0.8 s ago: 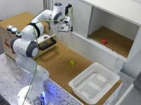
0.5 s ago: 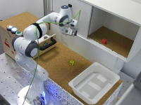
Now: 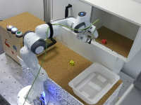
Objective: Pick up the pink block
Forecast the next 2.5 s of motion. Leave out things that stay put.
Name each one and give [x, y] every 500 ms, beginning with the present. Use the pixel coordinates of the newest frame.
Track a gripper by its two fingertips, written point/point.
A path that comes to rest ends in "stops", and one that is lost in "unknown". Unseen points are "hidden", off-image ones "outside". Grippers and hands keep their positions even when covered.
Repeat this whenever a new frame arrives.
gripper: [93, 38]/[87, 36] [104, 37]/[98, 34] [106, 39]/[100, 35] [107, 41]/[101, 37] [106, 40]/[103, 37] [105, 39]/[103, 38]

